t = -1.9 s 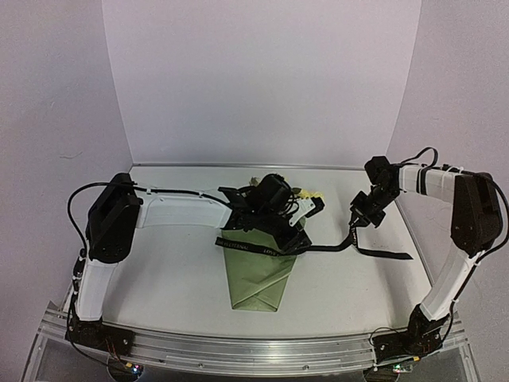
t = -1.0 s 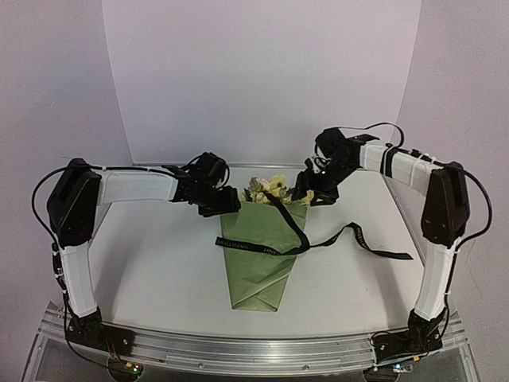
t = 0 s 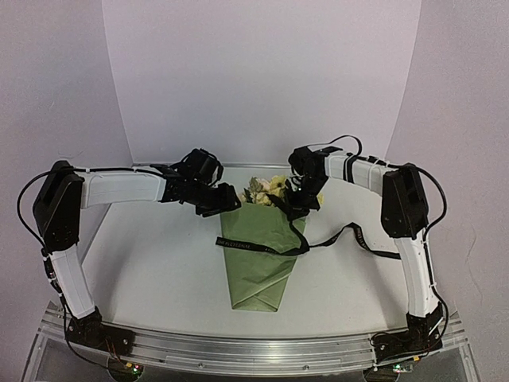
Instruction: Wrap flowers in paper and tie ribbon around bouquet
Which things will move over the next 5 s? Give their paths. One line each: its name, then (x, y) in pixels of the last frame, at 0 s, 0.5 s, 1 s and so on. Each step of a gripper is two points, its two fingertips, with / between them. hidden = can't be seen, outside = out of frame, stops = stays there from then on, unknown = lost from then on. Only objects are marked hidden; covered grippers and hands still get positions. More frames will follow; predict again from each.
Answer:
black printed ribbon: (305, 241) (310, 246) (313, 255) (313, 255) (313, 255) (313, 255) (313, 255) (312, 255) (309, 252) (304, 249) (300, 245)
robot's left gripper: (224, 210)/(240, 205) (229, 211)/(244, 209) (230, 214)/(246, 214) (229, 210)/(244, 212) (225, 210)/(240, 212) (226, 215)/(241, 216) (228, 214)/(243, 215) (229, 214)/(244, 215) (248, 210)/(263, 213) (267, 212)/(282, 220) (275, 215)/(289, 224)
robot's right gripper: (289, 219)/(290, 219) (333, 218)/(333, 218) (350, 255)/(366, 260) (351, 241)/(367, 244) (351, 238)/(365, 239) (354, 238)/(364, 239) (353, 245)/(369, 248) (355, 236)/(357, 236) (339, 214)/(339, 214) (306, 202)/(306, 202) (296, 181)/(296, 181)

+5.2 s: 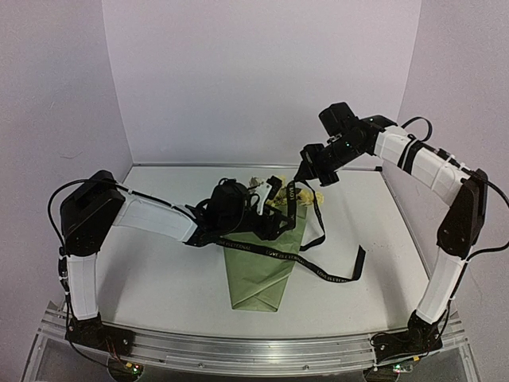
black printed ribbon: (297, 244) (297, 244) (297, 244) (297, 244) (297, 245) (296, 246) (294, 251) (291, 257) stops
robot's left gripper: (280, 213)/(293, 222) (288, 219)/(296, 229) (288, 218)/(293, 223) (285, 214)/(289, 220) (289, 208)/(296, 217) (284, 221)/(284, 221) (265, 244)/(265, 245) (258, 254)/(258, 254) (251, 257)/(251, 257) (250, 259)/(250, 259) (250, 253)/(250, 254)
robot's right gripper: (296, 180)/(296, 180) (295, 177)/(295, 177) (295, 179)/(295, 179) (296, 180)/(296, 180) (295, 178)/(295, 178) (302, 184)/(302, 184) (306, 221)/(319, 229) (270, 208)/(278, 209) (269, 216)/(273, 214) (257, 223)/(260, 221) (254, 224)/(256, 222)

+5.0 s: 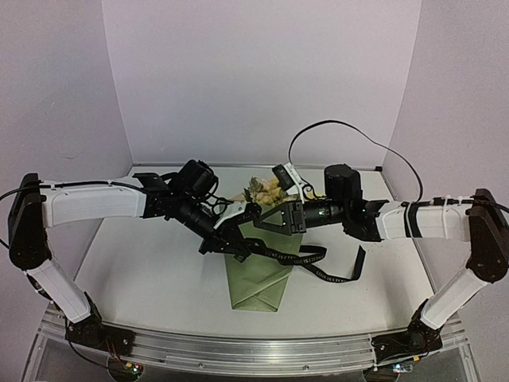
black printed ribbon: (290, 258) (290, 258) (290, 258) (292, 258) (296, 260) (299, 261) (301, 258) (301, 256) (300, 251) (298, 253) (296, 255)
robot's left gripper: (250, 253)/(250, 254) (247, 250)/(247, 251) (247, 252)/(247, 252) (247, 249)/(247, 249) (243, 244)/(245, 253) (237, 233)/(243, 245) (241, 235)/(244, 247) (242, 240)/(245, 251) (247, 244)/(247, 245) (249, 230)/(249, 230) (251, 227)/(251, 228)
robot's right gripper: (254, 224)/(256, 222) (248, 233)/(250, 231) (245, 239)/(247, 237) (246, 242)/(247, 241) (269, 248)/(269, 248) (286, 249)/(286, 249) (293, 237)/(293, 237) (293, 227)/(293, 227) (293, 211)/(293, 211) (267, 221)/(267, 221) (260, 243)/(260, 243)

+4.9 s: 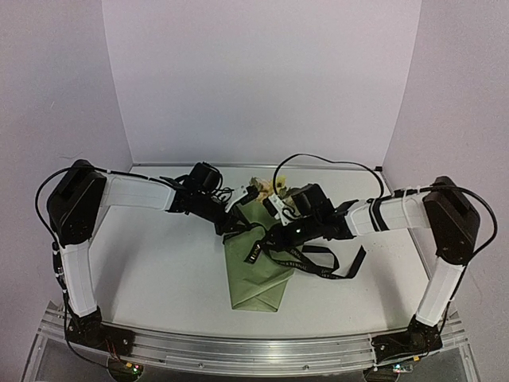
black printed ribbon: (296, 256) (295, 249) (294, 248) (293, 248) (292, 247) stops
robot's left gripper: (250, 228)/(250, 228) (251, 226)/(251, 226) (249, 240)/(250, 241) (251, 239)/(252, 241) (249, 239)/(252, 244) (240, 221)/(246, 230) (240, 221)/(245, 233) (244, 227)/(248, 239) (247, 233)/(247, 234) (244, 220)/(244, 220) (242, 217)/(243, 217)
robot's right gripper: (261, 244)/(261, 244) (265, 227)/(265, 227) (264, 213)/(265, 213) (268, 226)/(275, 226) (272, 224)/(283, 224) (284, 225)/(302, 225) (309, 245)/(331, 243) (317, 249)/(340, 248) (322, 252)/(345, 251) (334, 252)/(354, 253) (347, 256)/(363, 259)

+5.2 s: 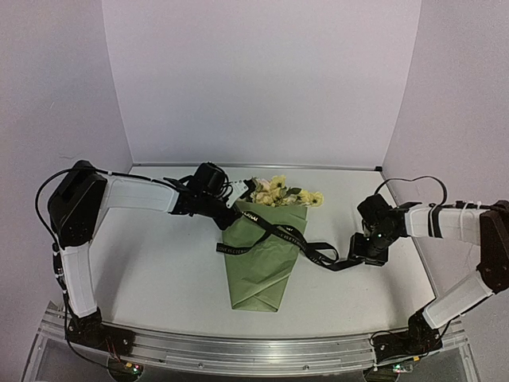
black printed ribbon: (290, 244) (288, 242) (286, 240) (284, 239) (281, 238) (271, 236) (256, 236) (250, 239) (249, 240) (253, 240) (259, 240)
robot's left gripper: (240, 215)/(240, 216) (227, 210)/(228, 210) (216, 204)/(216, 204) (206, 199)/(206, 200) (200, 202)/(200, 202) (183, 207)/(183, 207) (128, 217)/(129, 217) (119, 231)/(120, 231) (123, 237)/(142, 220) (178, 247)/(192, 225) (211, 246)/(216, 226)
robot's right gripper: (349, 258)/(366, 261) (345, 256)/(361, 260) (328, 255)/(345, 255) (317, 267)/(330, 260) (324, 271)/(333, 265) (341, 261)/(341, 261) (347, 241)/(347, 241) (352, 230)/(352, 230) (342, 239)/(342, 239) (341, 232)/(341, 232) (343, 228)/(343, 228)

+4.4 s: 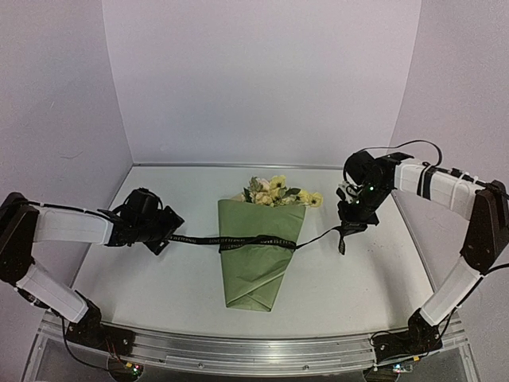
black printed ribbon: (252, 240) (258, 240) (263, 241) (264, 242) (275, 250) (275, 250) (275, 250) (279, 249) (284, 248) (284, 249) (276, 252)
robot's left gripper: (166, 241)/(182, 220) (209, 247)/(215, 225) (215, 243)/(217, 236) (208, 240)/(208, 239) (209, 233)/(209, 233) (210, 232)/(210, 232) (210, 232)/(211, 232) (211, 233)/(211, 233) (203, 246)/(203, 246) (195, 232)/(195, 232) (153, 241)/(153, 240)
robot's right gripper: (342, 234)/(342, 234) (342, 230)/(342, 230) (343, 228)/(343, 228) (353, 240)/(353, 240) (333, 255)/(344, 252) (299, 258)/(312, 249) (293, 262)/(306, 252) (301, 250)/(301, 250) (328, 238)/(328, 238) (335, 256)/(335, 256) (356, 260)/(356, 260)

